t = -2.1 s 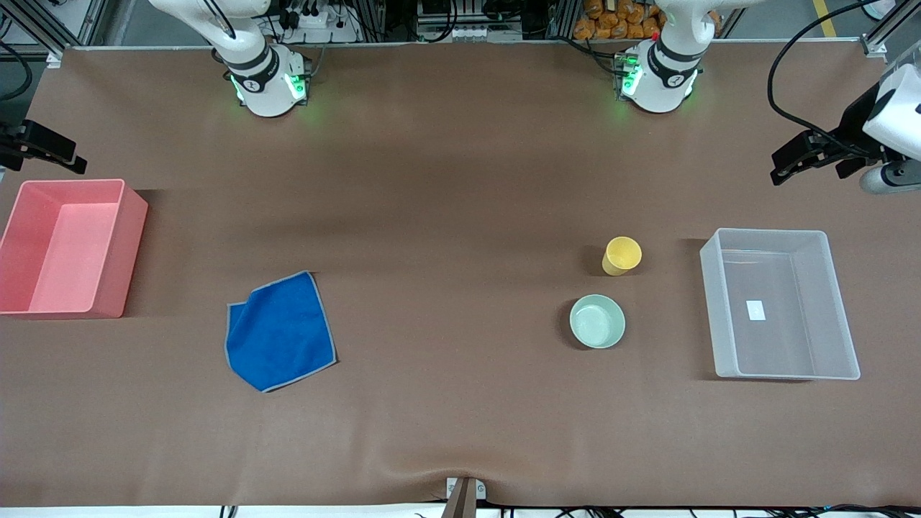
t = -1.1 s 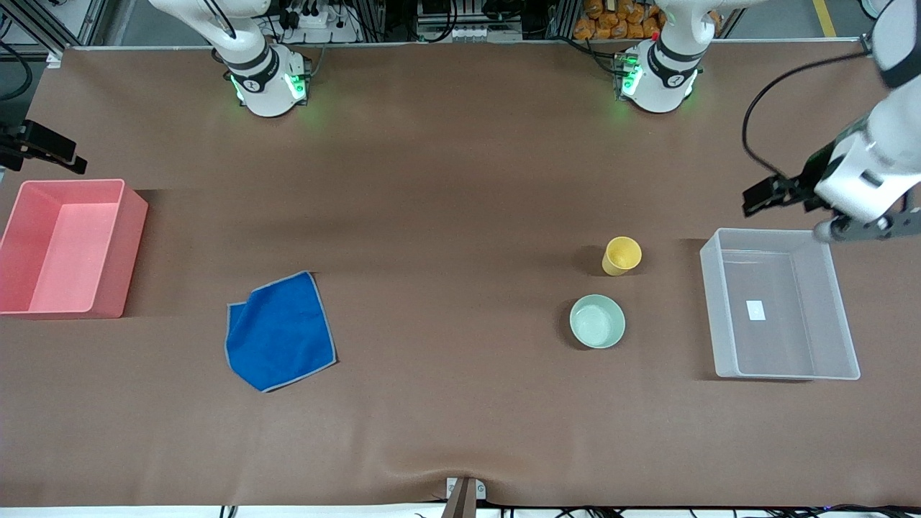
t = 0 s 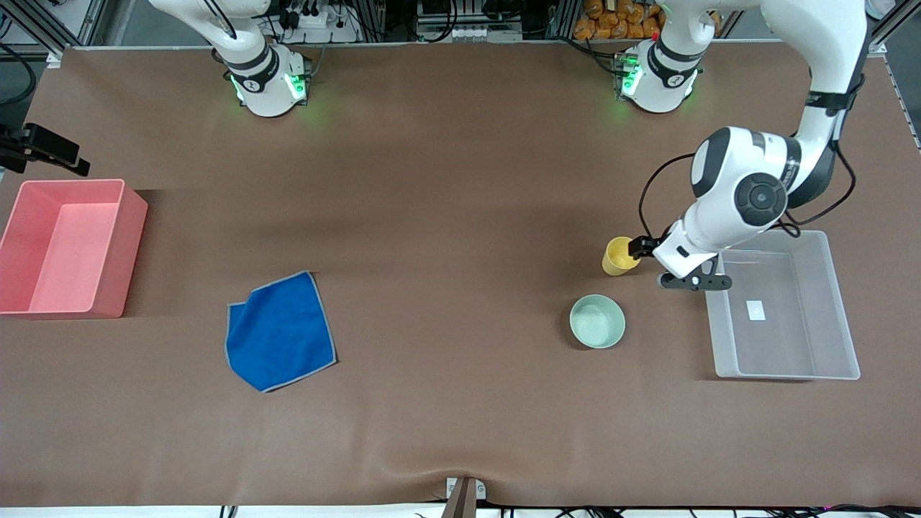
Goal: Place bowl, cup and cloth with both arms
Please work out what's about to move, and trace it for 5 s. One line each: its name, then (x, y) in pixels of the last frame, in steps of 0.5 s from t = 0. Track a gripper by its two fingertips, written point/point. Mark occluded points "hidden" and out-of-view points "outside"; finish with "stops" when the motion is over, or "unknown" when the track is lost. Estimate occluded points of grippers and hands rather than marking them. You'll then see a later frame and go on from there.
yellow cup: (622, 256) (622, 256) (627, 258) (649, 267) (751, 269) (787, 270) (763, 273) (763, 273) (763, 273) hidden hidden
robot's left gripper: (636, 256)/(675, 257) (624, 258)/(658, 259) (634, 258)/(642, 258) (660, 267)/(662, 267) (780, 267)/(781, 267) (806, 271)/(807, 271) (779, 271)/(787, 271) (799, 275)/(838, 277) (697, 288)/(740, 304) (628, 312)/(664, 327) (621, 317)/(652, 328)
robot's right gripper: (28, 168)/(86, 170) (74, 190)/(130, 188) (101, 224)/(152, 224) (127, 268)/(173, 270) (132, 277)/(178, 282) (147, 275)/(192, 279) (146, 274)/(191, 278) (165, 285)/(207, 291) (204, 309)/(242, 314) (216, 307)/(252, 314) (229, 302)/(263, 310)

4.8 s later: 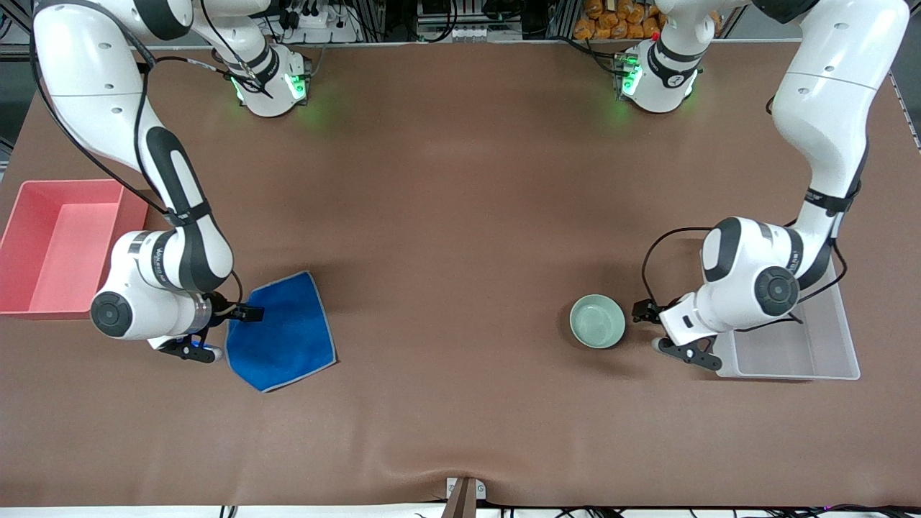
pale green bowl: (597, 321) (597, 321) (594, 321) (627, 322) (728, 313) (816, 305) (815, 313) (807, 326) (779, 338) (764, 340) (763, 341)
blue cloth: (281, 332) (281, 332) (281, 331) (272, 329) (230, 316) (137, 275) (40, 251) (59, 261) (82, 265) stops
robot's left gripper: (635, 318)/(670, 331) (613, 321)/(643, 332) (610, 326)/(617, 328) (637, 335)/(639, 336) (759, 323)/(760, 324) (840, 315)/(842, 315) (836, 320)/(838, 320) (831, 333)/(832, 333) (799, 342)/(800, 342) (781, 340)/(784, 340) (797, 351)/(828, 347)
robot's right gripper: (226, 303)/(260, 311) (233, 301)/(266, 309) (248, 303)/(260, 306) (254, 306)/(255, 306) (218, 290)/(219, 290) (96, 243)/(98, 243) outside outside (13, 228)/(66, 218) (29, 201)/(84, 194) (55, 168)/(111, 163)

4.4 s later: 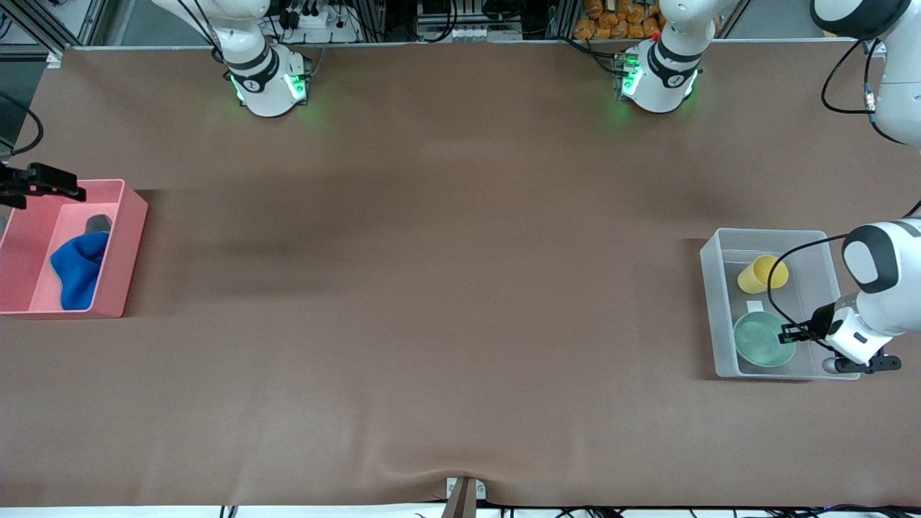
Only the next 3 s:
robot's left gripper: (782, 340)/(785, 340) (792, 349)/(820, 346) (826, 338)/(876, 336) (833, 276)/(897, 276) (808, 239)/(871, 240) (798, 221)/(859, 221) (807, 179)/(869, 178)
robot's right gripper: (28, 204)/(83, 196) (57, 171)/(113, 166) (34, 144)/(93, 140) (51, 138)/(109, 136) (40, 140)/(100, 140) (49, 157)/(108, 157) (49, 158)/(108, 157)

